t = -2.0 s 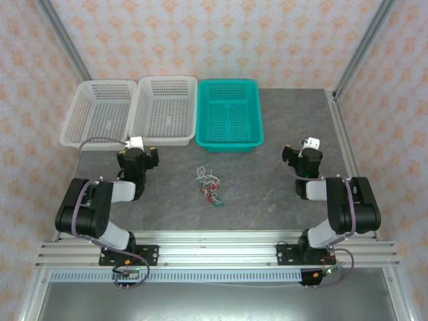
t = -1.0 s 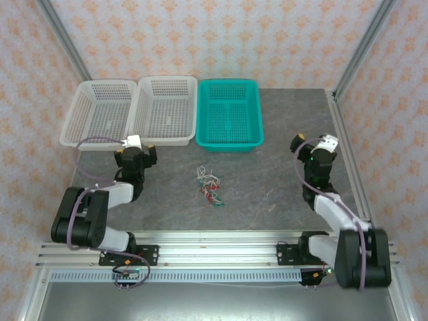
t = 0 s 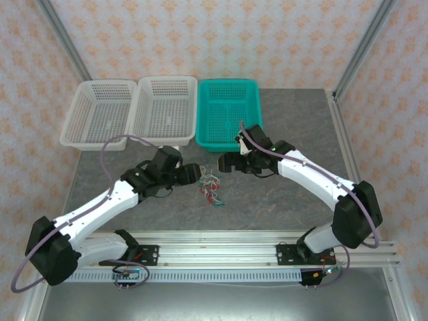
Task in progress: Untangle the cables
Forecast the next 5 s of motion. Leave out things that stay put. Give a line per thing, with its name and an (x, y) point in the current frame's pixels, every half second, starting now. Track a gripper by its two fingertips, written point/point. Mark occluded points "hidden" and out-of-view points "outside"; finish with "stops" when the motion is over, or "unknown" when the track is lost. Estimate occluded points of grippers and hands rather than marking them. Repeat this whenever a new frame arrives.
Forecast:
red cable: (210, 191) (210, 191) (207, 188) (202, 184) (201, 182) (204, 186) (208, 191) (209, 193) (224, 168) (247, 166) (231, 170)
red cable: (209, 193) (209, 193) (206, 190) (201, 186) (200, 185) (203, 189) (207, 194) (207, 196) (197, 171) (215, 171) (202, 176)
white cable: (208, 182) (208, 182) (205, 180) (199, 175) (198, 170) (202, 175) (208, 183) (209, 187) (198, 169) (207, 172) (198, 178)
green cable: (212, 194) (212, 194) (209, 192) (204, 185) (203, 183) (208, 189) (212, 196) (213, 199) (207, 167) (221, 172) (207, 181)
robot's left gripper: (182, 174)/(197, 171) (197, 171)/(208, 168) (199, 165)/(199, 165) (188, 163)/(192, 162) (170, 157)/(183, 155) (172, 167)/(190, 165) (189, 174)/(207, 173) (201, 179)/(204, 179) (178, 174)/(178, 174) (175, 175)/(175, 175) (176, 167)/(188, 167)
robot's right gripper: (222, 166)/(243, 167) (218, 176)/(237, 177) (229, 181)/(230, 181) (228, 171)/(238, 172) (205, 172)/(218, 166) (201, 167)/(201, 167) (204, 172)/(205, 172) (205, 172)/(205, 172) (261, 150)/(261, 150) (300, 152)/(300, 152) (254, 151)/(254, 151)

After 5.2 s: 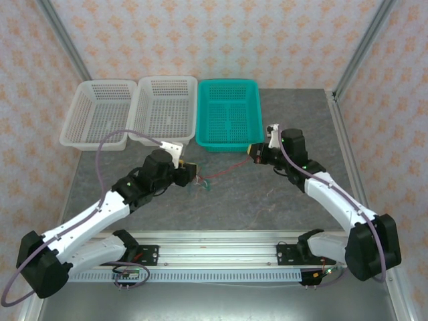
red cable: (224, 172) (229, 165) (233, 162) (237, 158) (234, 166) (235, 171) (239, 173) (243, 175) (240, 162) (233, 144) (234, 140)
red cable: (197, 179) hidden hidden hidden hidden hidden hidden hidden hidden (209, 173) (209, 170)
white cable: (195, 180) hidden hidden (190, 189) (187, 190) (187, 190) (188, 190) (189, 189) (195, 190) (201, 190) (203, 185)
green cable: (202, 185) (211, 182) (212, 179) (215, 174) (211, 175) (211, 176) (214, 177) (216, 178) (215, 177) (213, 176) (212, 173)
robot's left gripper: (183, 162)/(195, 165) (201, 171)/(208, 186) (201, 168)/(205, 177) (204, 168)/(205, 171) (190, 172)/(192, 175) (186, 163)/(197, 178) (223, 151)/(233, 166) (233, 167)/(238, 181) (233, 177)/(233, 177) (236, 145)/(236, 145) (239, 149)/(240, 149)
robot's right gripper: (250, 148)/(250, 148) (246, 142)/(246, 142) (248, 141)/(248, 141) (284, 140)/(284, 140) (318, 139)/(318, 139) (280, 137)/(280, 137) (280, 134)/(283, 137) (281, 132)/(287, 139) (282, 133)/(288, 140) (258, 147)/(267, 151) (229, 166)/(237, 165)

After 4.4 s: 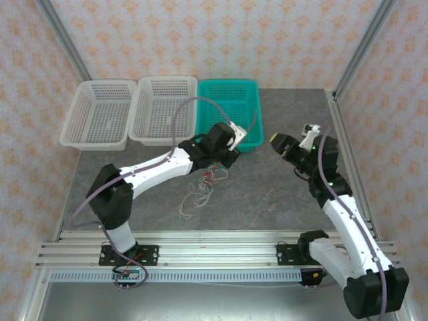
red cable: (233, 144) (234, 140) (230, 137) (209, 140) (201, 146) (206, 150) (207, 151) (205, 151) (203, 155) (190, 152) (197, 142)
red cable: (209, 174) (209, 171) (212, 167) (227, 159) (232, 160) (223, 167) (218, 171) (221, 172) (235, 173) (264, 173) (274, 174)
white cable: (201, 191) (203, 186) (209, 180) (233, 167) (249, 168) (228, 181) (219, 187) (222, 188) (236, 185) (256, 182) (264, 183)
green cable: (213, 177) (212, 174) (215, 169) (233, 161) (246, 162) (233, 169) (225, 173) (226, 174) (240, 171) (264, 172) (273, 176)
robot's left gripper: (235, 150)/(235, 150) (239, 148)/(239, 148) (237, 146)/(237, 146) (201, 151)/(202, 151) (194, 153)/(195, 153) (203, 160)/(203, 160) (205, 162)/(206, 162) (205, 161)/(205, 161) (194, 163)/(194, 163) (177, 156)/(178, 156) (183, 159)/(184, 159)
robot's right gripper: (273, 137)/(281, 142) (233, 169)/(245, 168) (228, 161)/(228, 161) (250, 156)/(250, 157) (259, 162)/(259, 163) (264, 157)/(276, 162) (221, 163)/(234, 164) (216, 161)/(226, 165) (242, 168)/(242, 168) (286, 167)/(286, 167) (288, 166)/(290, 169)

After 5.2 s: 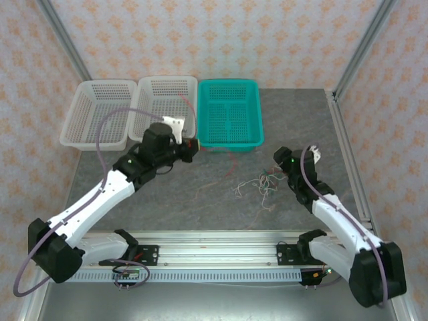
red cable: (206, 138) (219, 124) (229, 114) (225, 117) stops
red cable: (270, 175) (270, 176) (270, 176) (270, 176) (269, 178) (245, 180) (210, 183) (201, 186) stops
white cable: (263, 184) (264, 184) (264, 184) (264, 184) (263, 185) (246, 188) (222, 192) (217, 194) stops
green cable: (271, 179) (271, 179) (271, 179) (271, 179) (271, 180) (246, 182) (209, 189) (205, 190) stops
robot's left gripper: (197, 142)/(197, 142) (225, 92)/(225, 92) (218, 109)/(235, 114) (197, 99)/(221, 106) (207, 145)/(227, 155) (194, 145)/(217, 153) (170, 152)/(193, 158) (170, 157)/(193, 162) (199, 162)/(212, 168) (202, 169)/(210, 176) (206, 172)/(206, 172)
robot's right gripper: (281, 152)/(293, 164) (289, 139)/(302, 152) (287, 141)/(302, 153) (283, 146)/(298, 160) (278, 169)/(283, 174) (259, 146)/(260, 146) (204, 177)/(205, 176) (208, 160)/(219, 157) (232, 159)/(249, 159) stops

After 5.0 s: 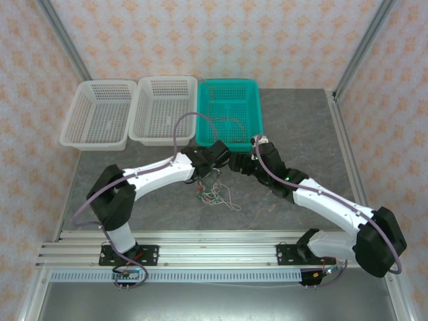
red cable: (201, 187) (202, 184) (203, 181) (204, 181) (204, 183) (204, 186) (205, 186) (207, 186) (209, 185) (210, 181) (211, 171)
white cable: (217, 193) (216, 189) (214, 185) (215, 182) (219, 181) (222, 179) (222, 180) (223, 180) (223, 181) (222, 181) (219, 179)
green cable: (206, 191) (205, 187) (204, 182) (205, 182) (206, 184) (208, 186) (209, 187) (210, 188) (211, 189) (213, 184) (217, 174)
robot's left gripper: (206, 172)/(206, 172) (208, 168)/(208, 169) (209, 166)/(209, 166) (184, 157)/(185, 157) (178, 160)/(187, 160) (189, 160)/(199, 162) (210, 167)/(217, 169) (217, 172)/(224, 170) (220, 178)/(227, 173) (225, 174)/(225, 174) (216, 153)/(216, 153)
robot's right gripper: (232, 157)/(249, 158) (207, 180)/(220, 178) (206, 185)/(207, 185) (224, 178)/(224, 178) (229, 175)/(230, 175) (234, 168)/(235, 168) (235, 170)/(236, 170) (235, 171)/(236, 171) (236, 172)/(236, 172) (236, 172)/(236, 172) (251, 179)/(251, 180)

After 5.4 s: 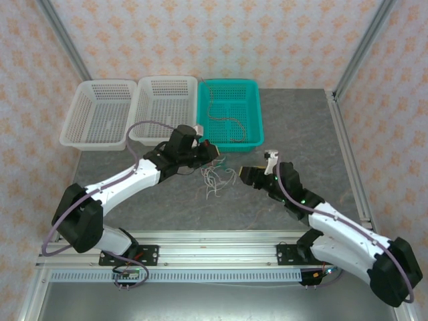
red cable: (211, 162) (213, 169) (215, 170) (216, 172) (213, 176) (209, 182) (210, 185) (211, 189) (213, 193) stops
white cable: (216, 177) (215, 179) (220, 179) (224, 178) (218, 180) (209, 183) (212, 183) (214, 184) stops
green cable: (220, 166) (218, 167) (213, 170) (208, 173) (204, 173) (201, 173) (206, 174) (211, 175) (217, 177) stops
robot's left gripper: (218, 153)/(218, 152) (223, 151)/(223, 151) (195, 124)/(195, 124) (184, 130)/(184, 130) (196, 150)/(196, 150) (194, 145)/(194, 145) (147, 131)/(147, 131) (174, 151)/(176, 150) (164, 154)/(174, 147) (195, 162)/(209, 167) (198, 163)/(203, 179)
robot's right gripper: (242, 168)/(253, 169) (215, 172)/(222, 168) (220, 173)/(221, 173) (237, 185)/(238, 184) (223, 174)/(234, 166) (207, 185)/(212, 180) (215, 189)/(219, 186) (222, 190)/(223, 190) stops

